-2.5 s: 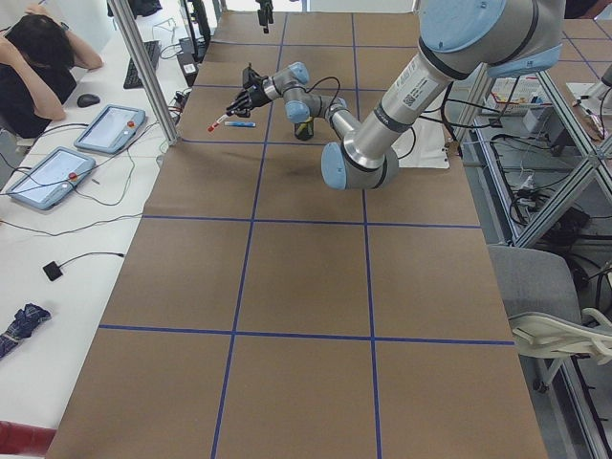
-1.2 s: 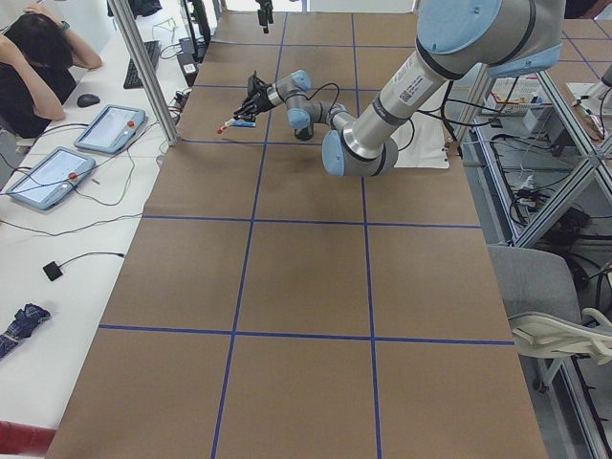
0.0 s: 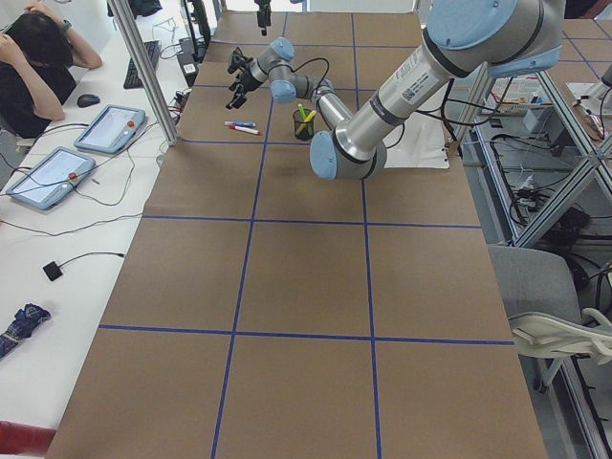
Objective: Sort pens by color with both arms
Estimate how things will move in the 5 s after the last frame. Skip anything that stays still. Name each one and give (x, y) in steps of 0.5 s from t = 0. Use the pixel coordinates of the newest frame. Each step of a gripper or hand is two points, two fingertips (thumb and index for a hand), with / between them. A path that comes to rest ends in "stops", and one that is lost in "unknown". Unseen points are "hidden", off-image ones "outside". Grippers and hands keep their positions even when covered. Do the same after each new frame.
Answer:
robot's left gripper: (229, 109)/(232, 92) (219, 109)/(222, 91) (207, 124)/(209, 104) (207, 152)/(208, 131) (215, 174)/(216, 151) stops
robot's right gripper: (265, 35)/(269, 26) (266, 38)/(271, 31) (271, 40)/(276, 34) (278, 55)/(286, 49) (279, 72)/(289, 64) (286, 90)/(296, 81) (292, 99)/(301, 89) (294, 109)/(302, 99) (296, 110)/(302, 101) (298, 111)/(303, 104) (300, 112)/(304, 106)

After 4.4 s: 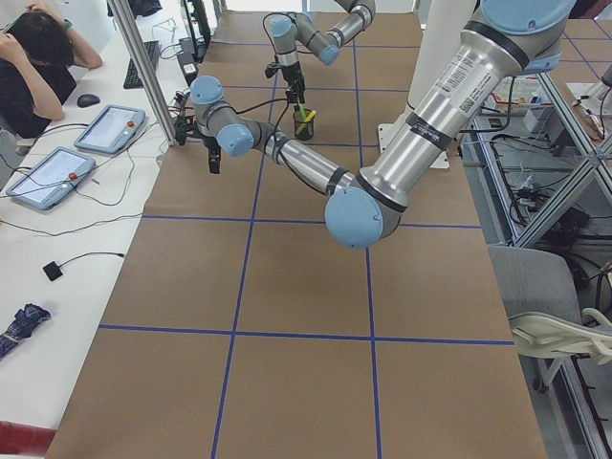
green highlighter: (304, 118) (305, 118) (305, 118) (301, 116) (282, 108) (262, 100) (245, 96) (239, 105) (234, 113) (234, 116) (233, 120)
reacher stick with green handle: (8, 27) (8, 26) (8, 26) (9, 26) (11, 25) (12, 24) (14, 23) (18, 21) (21, 22) (25, 28) (30, 34)
hand on the left: (5, 36)/(2, 33) (5, 36)/(2, 33) (5, 36)/(2, 32) (5, 35)/(2, 32) (6, 35)/(2, 31) (6, 35)/(2, 31) (7, 34)/(2, 31) (10, 34)/(3, 31) (12, 35)/(6, 31) (16, 38)/(14, 31) (20, 41)/(23, 31)
hand on the right: (34, 11)/(26, 8) (34, 11)/(26, 8) (34, 11)/(26, 8) (35, 11)/(27, 8) (36, 11)/(28, 7) (37, 11)/(29, 6) (38, 10)/(31, 5) (44, 9)/(38, 3) (49, 8)/(46, 1) (56, 9)/(53, 2) (63, 10)/(60, 3)
robot's left gripper: (216, 172)/(218, 150) (216, 172)/(218, 150) (216, 173)/(218, 150) (216, 173)/(218, 150) (216, 173)/(218, 151) (216, 175)/(218, 152) (216, 177)/(218, 155) (216, 180)/(217, 158) (216, 182)/(217, 159) stops
robot's right gripper: (298, 110)/(302, 104) (300, 112)/(304, 106) (302, 110)/(303, 109) (300, 105)/(301, 103) (287, 90)/(288, 88) (265, 81)/(266, 80) (249, 83)/(250, 82) (241, 97)/(243, 94) (240, 107)/(241, 105) (242, 115)/(242, 112) (240, 116)/(241, 114)

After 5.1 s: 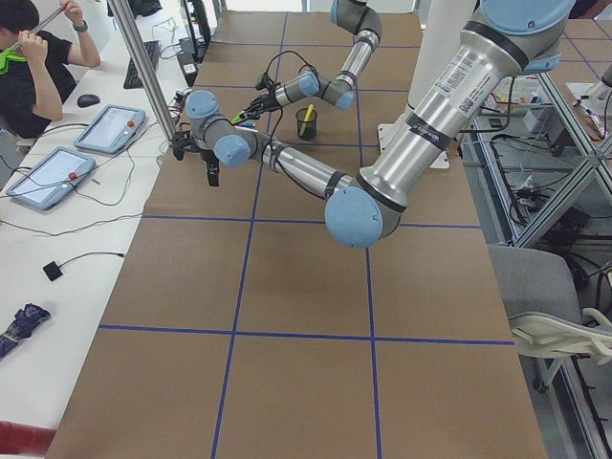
green highlighter: (233, 120) hidden hidden hidden hidden (247, 142) stops
reacher stick with green handle: (31, 35) (32, 38) (33, 41) (37, 35) (42, 25) (47, 18) (52, 16) (57, 15) (49, 13) (41, 13) (35, 14)
hand on the left: (21, 42)/(25, 32) (27, 42)/(31, 31) (32, 42)/(38, 31) (31, 46)/(37, 35) (28, 51)/(35, 40) (30, 54)/(38, 44) (43, 52)/(51, 42) (57, 51)/(65, 41) (55, 46)/(62, 33) (52, 43)/(57, 27) (50, 44)/(55, 29)
hand on the right: (64, 11)/(62, 3) (58, 17)/(54, 11) (53, 24)/(47, 18) (54, 19)/(48, 14) (56, 12)/(52, 6) (58, 7)/(54, 1) (57, 6)/(54, 0) (56, 6)/(54, 0) (55, 21)/(51, 15) (54, 33)/(48, 27) (52, 35)/(46, 28)
robot's left gripper: (216, 186)/(216, 163) (216, 187)/(216, 165) (216, 186)/(216, 164) (212, 174)/(213, 152) (219, 142)/(216, 123) (250, 121)/(241, 105) (279, 112)/(268, 99) (299, 114)/(290, 101) (314, 112)/(305, 100) stops
robot's right gripper: (240, 116)/(241, 114) (239, 118)/(240, 115) (238, 121)/(241, 111) (232, 106)/(236, 97) (227, 79)/(232, 73) (226, 52)/(234, 48) (227, 44)/(235, 39) stops

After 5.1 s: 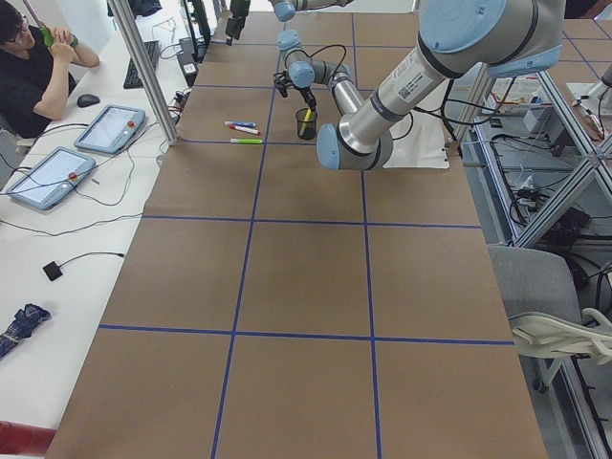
yellow highlighter: (306, 120) (306, 120) (306, 120) (306, 120) (306, 120) (305, 120) (304, 118) (305, 115) (306, 109) (307, 104) (275, 112)
hand on the left: (50, 44)/(55, 30) (53, 46)/(58, 32) (57, 48)/(61, 35) (58, 48)/(63, 36) (59, 49)/(63, 36) (62, 51)/(64, 36) (63, 52)/(64, 36) stops
hand on the right: (52, 35)/(46, 29) (53, 37)/(46, 30) (54, 38)/(46, 31) (55, 38)/(45, 31) (56, 38)/(47, 31) (60, 40)/(53, 33) (61, 41)/(54, 34) (60, 42)/(52, 35) (61, 43)/(52, 38) stops
robot's left gripper: (313, 111)/(307, 102) (313, 110)/(309, 104) (314, 110)/(311, 104) (314, 110)/(311, 105) (314, 110)/(311, 106) (314, 110)/(312, 107) (314, 108)/(312, 105) (318, 100)/(317, 98) (324, 92)/(322, 90) (316, 92)/(314, 90) (289, 99)/(287, 96)

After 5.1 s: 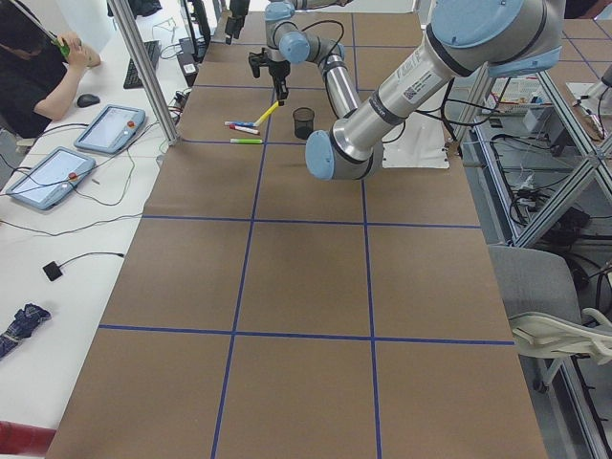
yellow highlighter: (267, 114) (253, 127) (239, 140) (232, 147) (232, 147) (234, 149) stops
hand on the right: (63, 45)/(54, 40) (63, 45)/(53, 41) (63, 45)/(53, 41) (63, 45)/(53, 41) (62, 45)/(53, 40) (62, 44)/(53, 40) (61, 44)/(52, 39) (59, 43)/(50, 37) (58, 43)/(48, 39) (56, 45)/(46, 44) (55, 46)/(44, 49)
robot's left gripper: (283, 104)/(281, 101) (261, 128)/(261, 125) (251, 142)/(251, 139) (246, 146)/(246, 143) (244, 149)/(245, 146) (248, 149)/(249, 146) (245, 150)/(248, 136) (224, 154)/(228, 136) (198, 180)/(206, 161) (198, 237)/(204, 211) (204, 282)/(211, 251)
robot's right gripper: (228, 44)/(235, 39) (228, 44)/(235, 39) (228, 45)/(235, 40) (228, 45)/(235, 40) (228, 45)/(235, 40) (228, 46)/(235, 41) (228, 45)/(235, 40) (225, 41)/(233, 36) (229, 27)/(235, 20) (244, 9)/(249, 3) (259, 4)/outside

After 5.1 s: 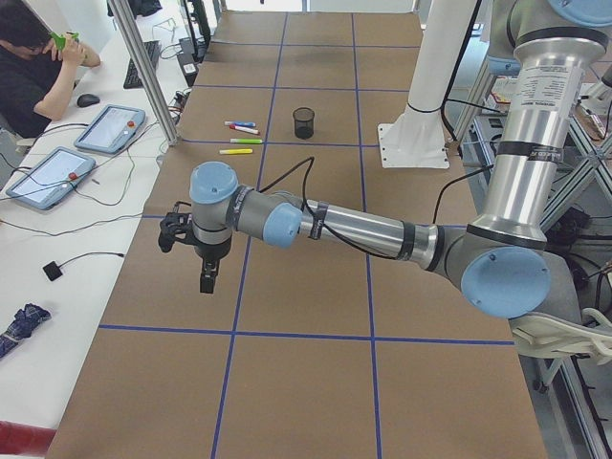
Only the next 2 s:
reacher stick with green handle: (43, 23) (44, 21) (45, 18) (51, 16) (73, 17)
hand on the right: (55, 47)/(44, 51) (58, 43)/(51, 43) (62, 39)/(57, 35) (65, 33)/(60, 26) (63, 24)/(53, 16)
robot's left gripper: (209, 291)/(216, 260) (228, 317)/(233, 285) (236, 326)/(239, 293) (238, 328)/(243, 295) (242, 332)/(246, 299)
robot's right gripper: (263, 5)/outside (279, 10)/(283, 4) (286, 9)/(290, 2) (287, 8)/(292, 1) (292, 10)/(297, 3)

